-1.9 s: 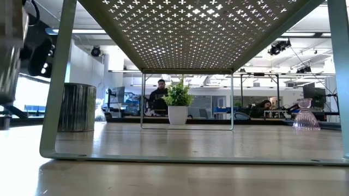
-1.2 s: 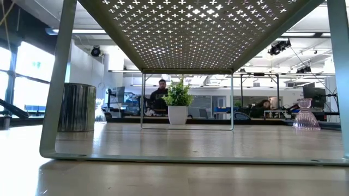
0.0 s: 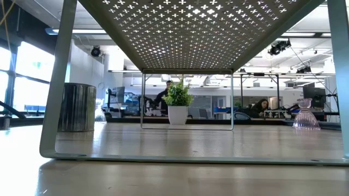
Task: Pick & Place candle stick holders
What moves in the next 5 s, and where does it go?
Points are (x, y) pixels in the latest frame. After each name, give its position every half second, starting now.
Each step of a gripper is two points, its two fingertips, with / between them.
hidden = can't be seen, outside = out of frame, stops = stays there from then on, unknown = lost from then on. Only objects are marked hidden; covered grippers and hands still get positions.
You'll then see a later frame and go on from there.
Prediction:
dark metallic ribbed candle holder: hidden (153, 3) (154, 8) stops

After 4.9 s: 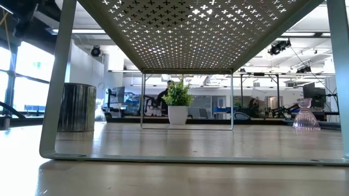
left gripper: (68, 2)/(60, 22) (81, 15)/(75, 37) (94, 31)/(82, 48) (100, 52)/(85, 64) (106, 72)/(89, 79) (110, 87)/(94, 91) (104, 94)/(86, 95) (106, 96)/(88, 97) (105, 97)/(87, 99) (107, 98)/(90, 100) (109, 100)/(94, 102)

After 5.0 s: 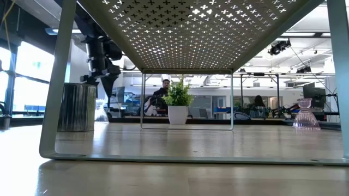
clear glass candlestick holder: (100, 111) (101, 111) (101, 111) (102, 111) (104, 109) (103, 95) (102, 67) (99, 55) stops
left gripper: (109, 100)/(94, 102) (109, 101)/(93, 103) (111, 109)/(95, 108) (109, 108)/(99, 107) (109, 106)/(101, 106) (108, 92)/(100, 92) (104, 61)/(97, 63) (100, 48)/(95, 51) stops

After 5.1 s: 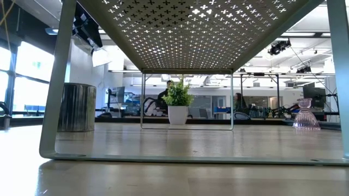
left gripper: (100, 48)/(95, 51) (100, 48)/(95, 51) (100, 48)/(94, 51) (100, 45)/(95, 48) (101, 40)/(96, 43) outside outside outside outside outside outside

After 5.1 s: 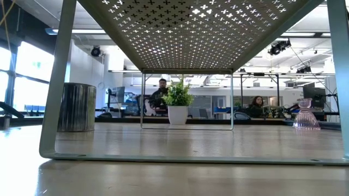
right gripper: outside outside outside outside outside outside outside outside (252, 10)/(256, 16) (239, 19)/(243, 25) (227, 28)/(231, 34)

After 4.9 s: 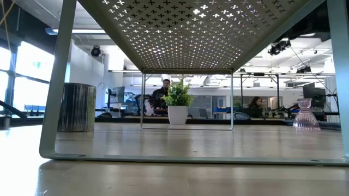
dark metallic ribbed candle holder: (161, 9) (161, 9) (154, 8) (149, 6) stops
green perforated metal shelf: (194, 73) (194, 73) (186, 73) (181, 73) stops
right gripper: (228, 26)/(232, 33) (221, 34)/(225, 40) (217, 33)/(221, 39) (204, 24)/(209, 31) (198, 21)/(202, 27) (197, 21)/(201, 27) (196, 21)/(200, 27) (195, 21)/(200, 27) (195, 21)/(200, 27) (195, 18)/(200, 25) (196, 15)/(200, 22)

